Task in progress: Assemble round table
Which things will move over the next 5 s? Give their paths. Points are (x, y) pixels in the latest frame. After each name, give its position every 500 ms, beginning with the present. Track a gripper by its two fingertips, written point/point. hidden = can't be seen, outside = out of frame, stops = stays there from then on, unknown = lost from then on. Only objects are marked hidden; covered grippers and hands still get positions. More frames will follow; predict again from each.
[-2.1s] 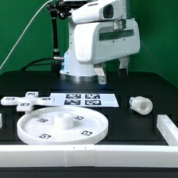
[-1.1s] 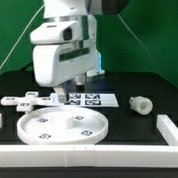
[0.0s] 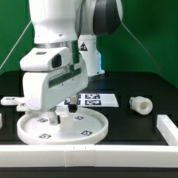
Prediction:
white round tabletop: (63, 126) (63, 126) (63, 126) (69, 127) (90, 128) (110, 131) (117, 132) stops
gripper: (57, 123)/(71, 112) (54, 126)/(69, 115) (57, 124)/(67, 117) (62, 124)/(71, 118) (88, 126)/(97, 119) (106, 129)/(115, 122) (111, 130)/(121, 123) (107, 127)/(123, 117) (109, 100)/(130, 94) (115, 99)/(137, 93) (115, 97)/(143, 94)

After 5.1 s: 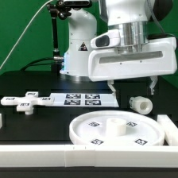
white cylindrical table leg: (141, 105) (141, 105) (141, 105) (141, 105) (141, 105) (141, 105) (141, 105) (141, 105) (140, 105) (139, 97) (137, 85)
gripper: (119, 97)/(147, 95) (126, 97)/(153, 95) (126, 98)/(153, 96) (128, 98)/(153, 97) (132, 98)/(158, 97) (132, 98)/(157, 96) (132, 105)/(157, 103) (130, 110)/(155, 108) (134, 109)/(150, 108) (133, 106)/(148, 104) (128, 84)/(144, 81)

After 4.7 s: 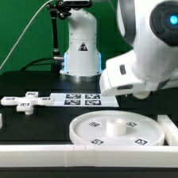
white cylindrical table leg: (139, 90) (136, 81) (128, 81) (122, 85) (116, 88) (114, 90) (114, 93) (120, 94) (119, 98) (121, 99) (120, 102)
gripper: (132, 95)/(148, 93) (128, 85)/(145, 82) (121, 88)/(138, 84) (122, 85)/(140, 82) (108, 85)/(128, 82) (106, 88)/(126, 86) (106, 89)/(126, 87) (112, 90)/(132, 88) (112, 93)/(130, 92) (113, 94)/(132, 93) (113, 98)/(131, 97)

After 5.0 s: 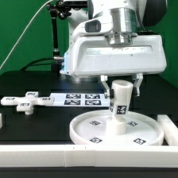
white round tabletop: (117, 131) (112, 130) (111, 130) (111, 130) (111, 130) (111, 130) (111, 130) (111, 130) (112, 130) (116, 131) (117, 132)
white cylindrical table leg: (120, 102) (115, 105) (113, 106) (113, 106) (113, 106) (113, 106) (113, 106) (112, 106) (113, 106) (116, 107) (117, 108)
gripper: (113, 98)/(131, 97) (107, 100)/(126, 100) (102, 101)/(130, 100) (101, 91)/(131, 90) (102, 95)/(132, 93) (101, 95)/(130, 90) (100, 96)/(127, 91) (101, 97)/(125, 93) (106, 97)/(123, 94) (108, 96)/(128, 95) (107, 95)/(125, 96)

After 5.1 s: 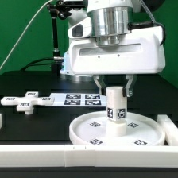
gripper: (108, 95)/(125, 96) (112, 95)/(123, 97) (116, 95)/(118, 99) (120, 95)/(117, 99) (119, 94)/(125, 99) (110, 94)/(133, 97) (109, 95)/(139, 94) (106, 96)/(137, 92) (106, 97)/(133, 92) (118, 97)/(133, 91) (124, 102)/(125, 94)

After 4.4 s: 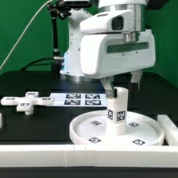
gripper: (114, 97)/(133, 91) (125, 101)/(127, 94) (124, 103)/(118, 94) (121, 101)/(118, 96) (120, 101)/(123, 96) (117, 100)/(129, 97) (113, 100)/(130, 98) (108, 99)/(128, 99) (108, 99)/(126, 100) (112, 98)/(124, 102) (117, 97)/(124, 102)

